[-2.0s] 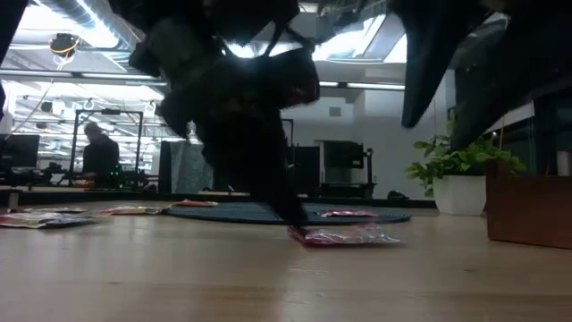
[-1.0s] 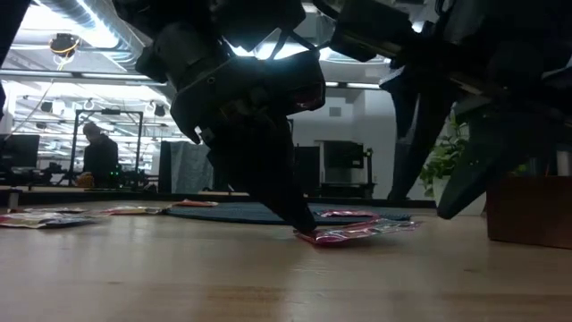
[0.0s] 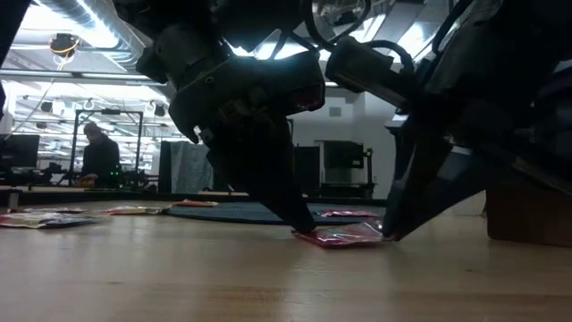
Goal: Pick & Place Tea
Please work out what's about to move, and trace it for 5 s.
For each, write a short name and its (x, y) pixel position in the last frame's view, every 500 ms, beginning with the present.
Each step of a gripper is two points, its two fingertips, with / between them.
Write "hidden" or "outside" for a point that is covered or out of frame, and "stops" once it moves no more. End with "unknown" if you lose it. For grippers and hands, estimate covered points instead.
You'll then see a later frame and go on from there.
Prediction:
red tea packet: (341, 235) (333, 232) (370, 114) hidden hidden hidden hidden hidden hidden hidden hidden
robot's left gripper: (289, 257)/(289, 257) (270, 160)/(269, 159) (266, 61)/(266, 60) (259, 64)/(259, 63) (261, 64)/(261, 64) (261, 64)/(261, 64) (261, 64)/(261, 64) (261, 64)/(260, 64) (260, 64)/(260, 63) (235, 38)/(234, 37) outside
robot's right gripper: (389, 238)/(391, 239) (384, 229)/(385, 230) (412, 57)/(412, 57) outside outside outside outside outside outside outside (528, 187)/(529, 187)

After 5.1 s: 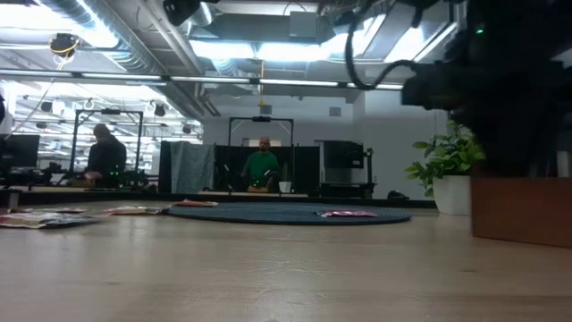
wooden tea box: (523, 208) (461, 208) (438, 208) stops
robot's left gripper: (219, 1)/(219, 0) (217, 6)/(217, 6) (225, 10)/(225, 9) (286, 76)/(286, 76) (320, 132)/(320, 132) (321, 171)/(321, 171) (314, 192)/(314, 192) (316, 216)/(316, 216) (307, 221)/(307, 221) stops
robot's right gripper: (512, 194)/(513, 194) (338, 155)/(339, 156) (356, 61)/(357, 62) (387, 68)/(387, 68) (377, 123)/(378, 123) (369, 147)/(369, 147) (356, 156)/(357, 156) (356, 157)/(356, 157) (356, 156)/(361, 160) (354, 187)/(362, 191) (349, 193)/(356, 197)

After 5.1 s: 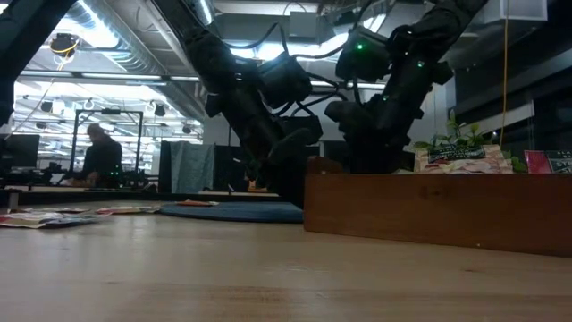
red tea packet: hidden hidden hidden hidden (324, 211) (310, 127) (298, 63) (294, 38) (293, 29) (292, 25) (291, 22)
round blue placemat: (281, 212) (280, 212) (279, 213) (273, 213) (264, 213) stops
robot's left gripper: (306, 223)/(306, 223) (306, 223)/(306, 223) (310, 221)/(310, 221) (303, 225)/(303, 225) (285, 189)/(285, 189) (266, 65)/(266, 65) (258, 28)/(262, 20) (271, 28)/(276, 15) (277, 23)/(280, 10) (279, 21)/(281, 10) (281, 14)/(281, 13)
robot's right gripper: (348, 194)/(356, 199) (345, 199)/(362, 209) (333, 209)/(349, 219) (340, 208)/(348, 214) (339, 202)/(341, 203) (323, 129)/(323, 129) (305, 54)/(306, 54) (307, 42)/(307, 42) (302, 33)/(303, 32) (299, 26)/(300, 25) (299, 25)/(300, 24)

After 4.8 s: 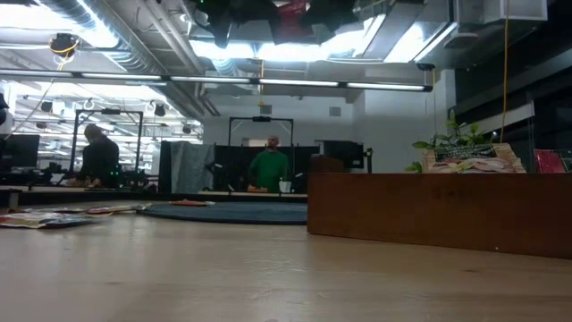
red tea packet: (291, 23) (291, 21) (286, 27) (288, 25) (293, 18) (298, 11) (299, 8) (312, 7) (327, 7) (347, 6) (430, 2)
robot's left gripper: (280, 15)/(281, 13) (281, 11)/(281, 11) (275, 17)/(275, 17) (272, 17)/(272, 17) (275, 6)/(275, 6) (276, 3)/(276, 3) outside (279, 0)/outside (276, 8)/(276, 4) (270, 18)/(269, 2) (265, 19)/(263, 3)
robot's right gripper: (299, 26)/(300, 25) (295, 25)/(298, 23) (303, 12)/(312, 26) outside/(308, 19) outside/(303, 9) outside/(300, 1) outside outside outside outside outside

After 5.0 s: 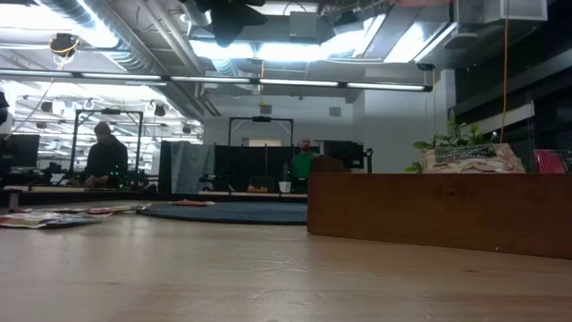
red tea packet: (422, 1) (534, 24) (540, 69) (545, 114) (552, 154) (563, 172) stops
robot's left gripper: (266, 19)/(263, 3) (258, 10)/outside (260, 8)/outside (260, 8)/outside (260, 8)/outside (260, 7)/outside (260, 8)/outside (258, 10)/outside stops
robot's right gripper: outside outside outside (561, 71)/(561, 71) (570, 115)/outside outside (548, 55)/outside outside outside (563, 235)/(564, 235) (405, 182)/(405, 182)

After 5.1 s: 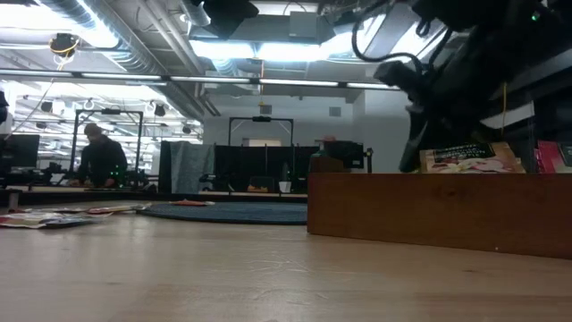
wooden tea box: (442, 208) (442, 208) (431, 210) (420, 211) stops
robot's left gripper: (256, 13)/outside (258, 18)/(254, 5) (258, 19)/(254, 6) (259, 19)/(254, 6) (311, 45)/(311, 44) (360, 121)/(360, 121) (350, 136)/(350, 136) (347, 141)/(350, 136) (328, 166)/(344, 151) (332, 199)/(351, 183) (337, 215)/(355, 200)
robot's right gripper: (402, 173)/(402, 173) (431, 160)/(431, 161) (472, 192)/(473, 192) (406, 126)/(407, 127) (468, 92)/(469, 92) (483, 127)/(484, 128) (451, 206)/(451, 206) (439, 228)/(439, 228) (419, 228)/(419, 228) (417, 226)/(417, 227) (414, 225)/(414, 225)

